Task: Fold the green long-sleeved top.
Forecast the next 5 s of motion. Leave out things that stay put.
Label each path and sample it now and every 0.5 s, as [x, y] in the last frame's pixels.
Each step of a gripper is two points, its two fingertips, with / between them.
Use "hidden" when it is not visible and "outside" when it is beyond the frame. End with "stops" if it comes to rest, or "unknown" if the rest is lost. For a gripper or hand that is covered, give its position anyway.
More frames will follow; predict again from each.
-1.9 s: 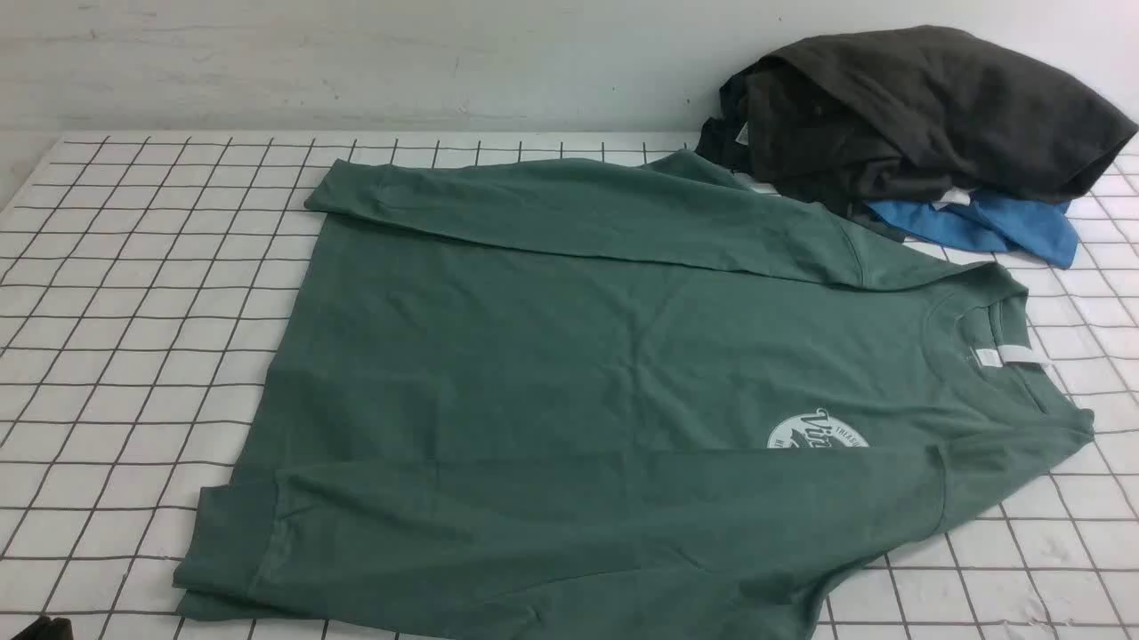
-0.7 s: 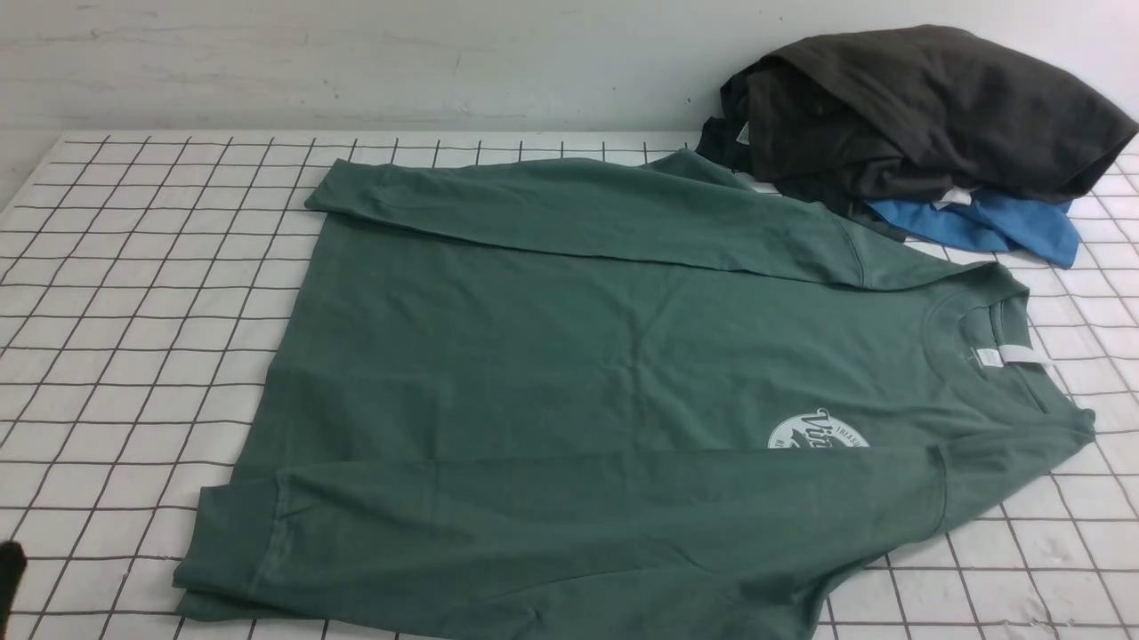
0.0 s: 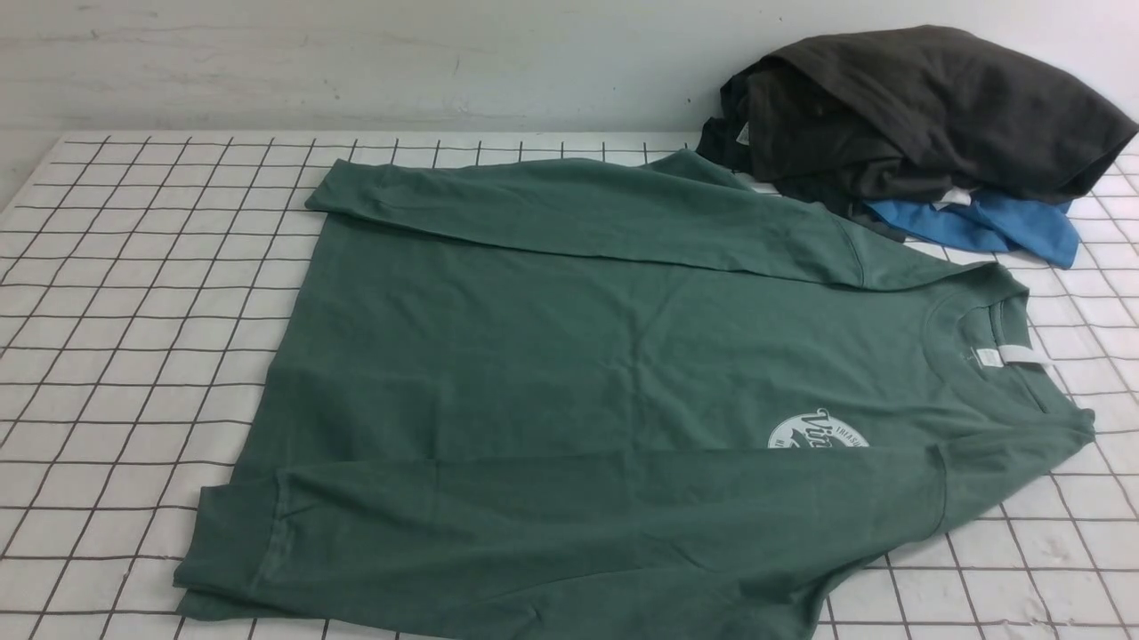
robot's left gripper: outside [170, 406]/[174, 406] [185, 490]/[255, 485] [217, 515]/[245, 512] [221, 479]/[238, 479] [225, 479]/[236, 478] [311, 202]/[314, 203] [319, 293]/[331, 294] [313, 294]/[330, 296] [313, 312]/[331, 314] [315, 322]/[333, 324]
robot's right gripper: outside outside [970, 519]/[971, 519] [959, 505]/[960, 505] [959, 503]/[960, 503] [959, 502]/[960, 502] [960, 500]/[961, 500] [958, 485]/[959, 484] [881, 393]/[924, 376] [931, 442]/[954, 433] [976, 360]/[976, 360]

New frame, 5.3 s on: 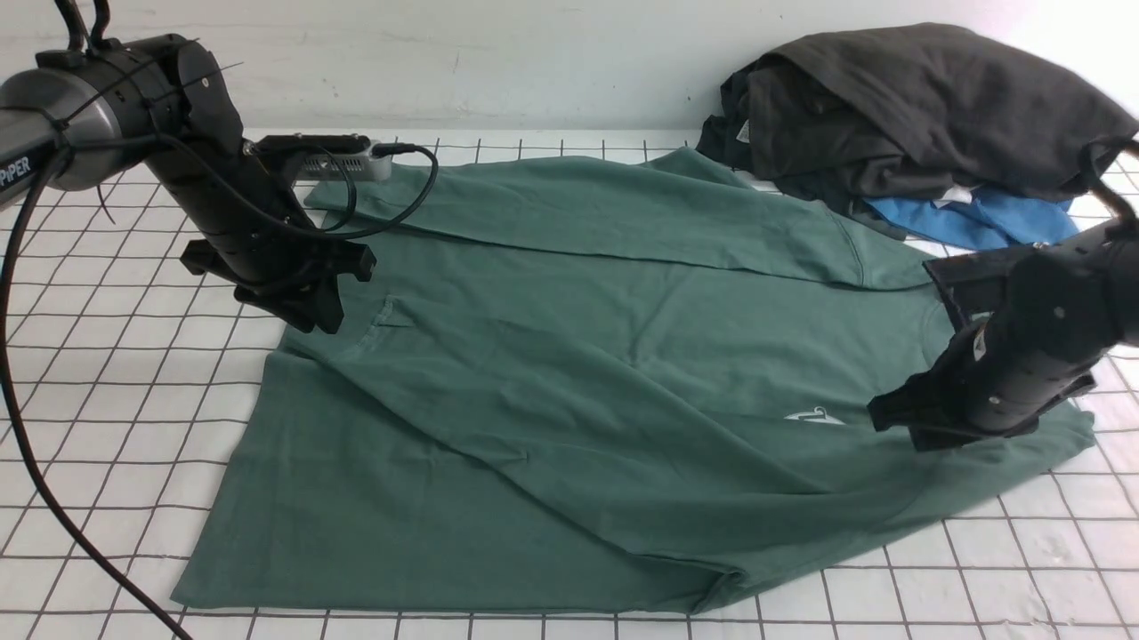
robot's left gripper: [319, 323]/[337, 324] [319, 326]/[337, 327] [321, 306]/[342, 308] [317, 262]/[360, 264] [299, 193]/[348, 179] [343, 174]/[346, 174] [282, 63]/[285, 63] [305, 264]/[309, 265] [271, 366]/[279, 367] [231, 333]/[296, 365] [235, 595]/outside
robot's right gripper: [924, 436]/[959, 429] [938, 418]/[941, 417] [961, 379]/[973, 377] [888, 366]/[929, 355] [835, 432]/[859, 424] [836, 442]/[861, 435] [880, 400]/[905, 391] [888, 387]/[913, 377] [886, 371]/[911, 360] [860, 386]/[883, 374] [820, 463]/[838, 447]

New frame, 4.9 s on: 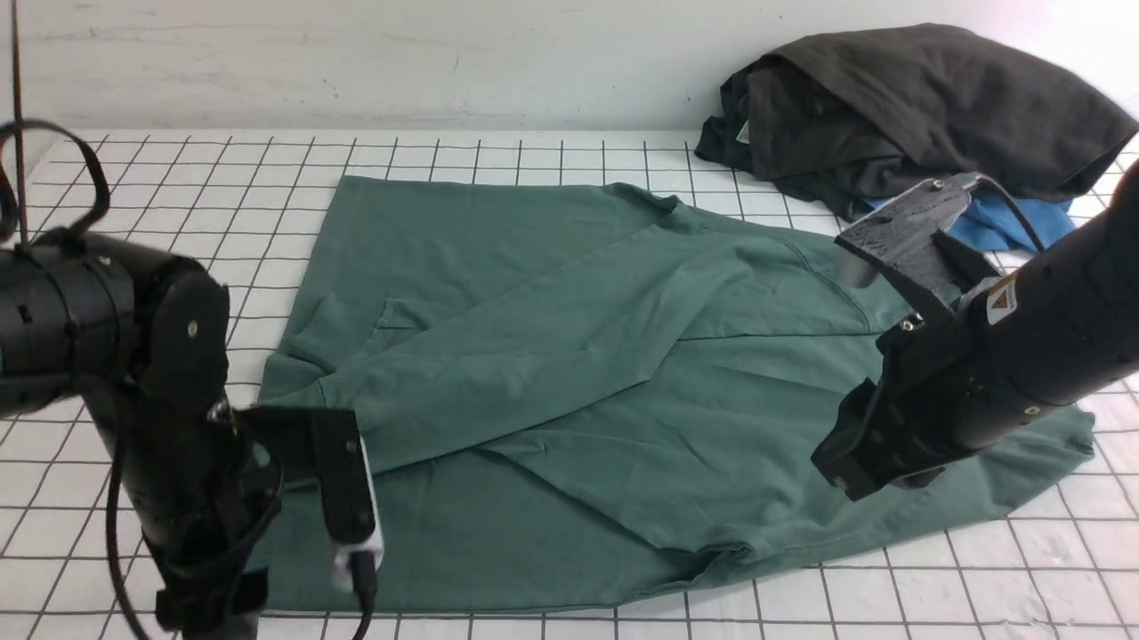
green long-sleeved top: [603, 398] [603, 398] [609, 393] [618, 385] [620, 379] [624, 361] [629, 302] [626, 260] [641, 277] stops
robot's left gripper: [235, 556]/[239, 625] [230, 576]/[220, 617] [242, 567]/[242, 569] [243, 501]/[244, 501] [233, 503]/[233, 503] [239, 455]/[239, 455] [209, 263]/[210, 264] [304, 124]/[304, 124] [299, 144]/[352, 155] [371, 228]/[382, 231] [312, 184]/[354, 190]
robot's right gripper: [831, 462]/[850, 445] [813, 464]/[831, 448] [830, 451]/[844, 433] [949, 495]/[963, 429] [985, 511]/[1001, 472] [999, 452]/[1000, 451] [1004, 344]/[1005, 344] [951, 203]/[951, 203] [910, 188]/[950, 173] [833, 263]/[834, 263] [838, 246]/[839, 246]

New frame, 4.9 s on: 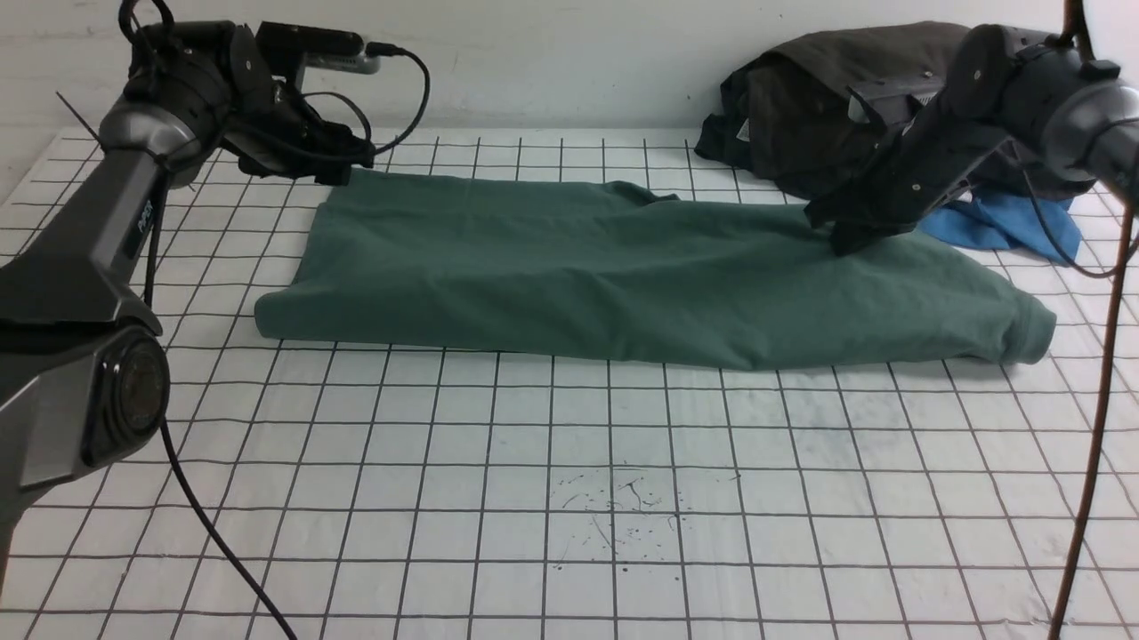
robot's left gripper: [311, 169]/[352, 175] [351, 200]/[353, 200] [350, 116]/[352, 117] [305, 161]/[354, 161] [355, 244]/[357, 245] [360, 163]/[360, 163] [265, 232]/[265, 232] [119, 509]/[119, 509] [194, 508]/[194, 508] [208, 512]/[208, 512] [294, 401]/[294, 401]
robot's right gripper: [839, 247]/[839, 247] [837, 236]/[837, 236] [836, 234]/[837, 233] [856, 240]/[877, 234] [994, 290]/[1008, 288] [994, 283]/[1039, 285] [968, 342]/[996, 347] outside [669, 100]/[671, 100] [481, 194]/[516, 191] [726, 150]/[746, 141]

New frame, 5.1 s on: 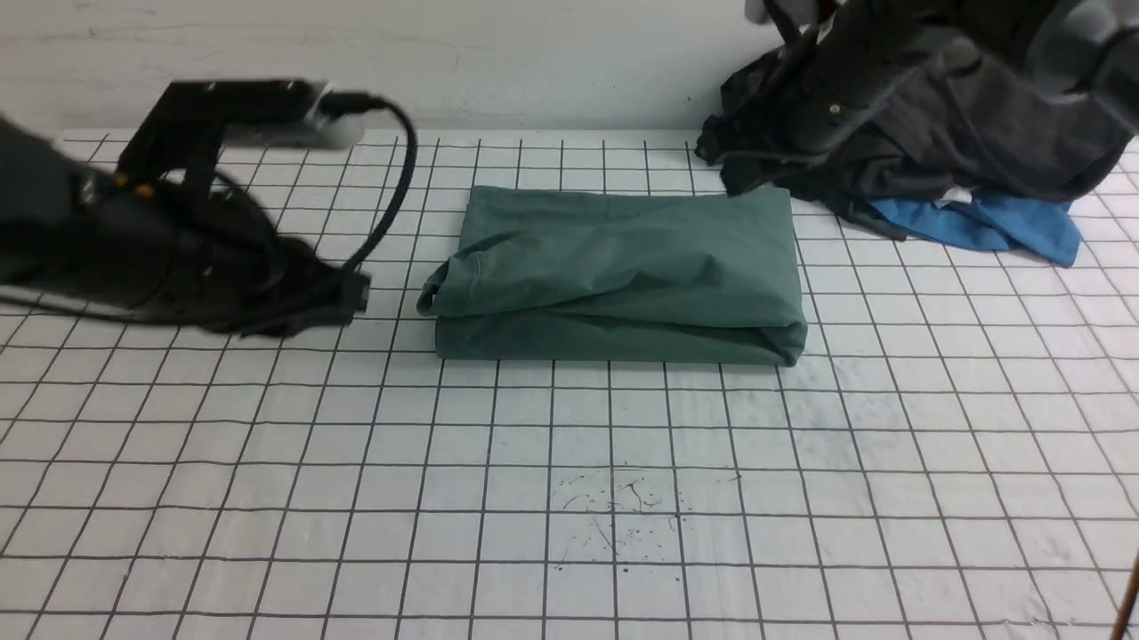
robot's left gripper: [339, 324]/[339, 324] [484, 284]/[484, 284] [466, 292]/[466, 292] [190, 95]/[190, 95] [61, 366]/[61, 366] [1, 414]/[1, 414] outside outside stops
robot's right gripper: [729, 180]/[735, 178] [671, 311]/[671, 311] [764, 300]/[764, 300] outside [1108, 17]/[1108, 17] outside [1087, 620]/[1087, 620] [1133, 606]/[1133, 606] outside outside outside

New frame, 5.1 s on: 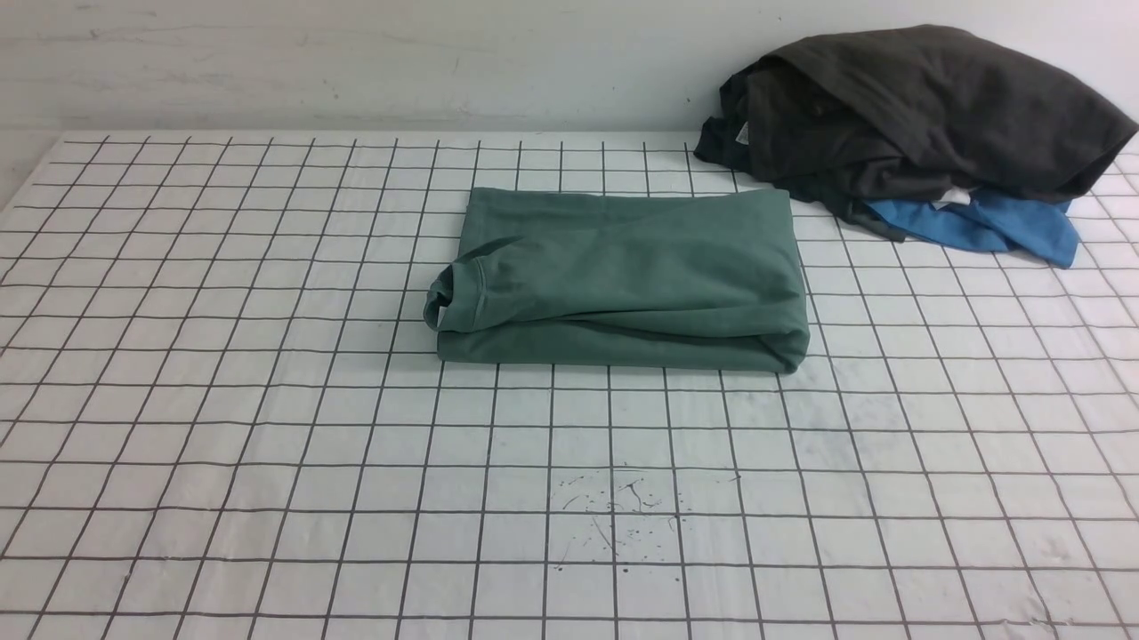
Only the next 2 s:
robot's left gripper: outside [38, 578]/[38, 578] outside stops

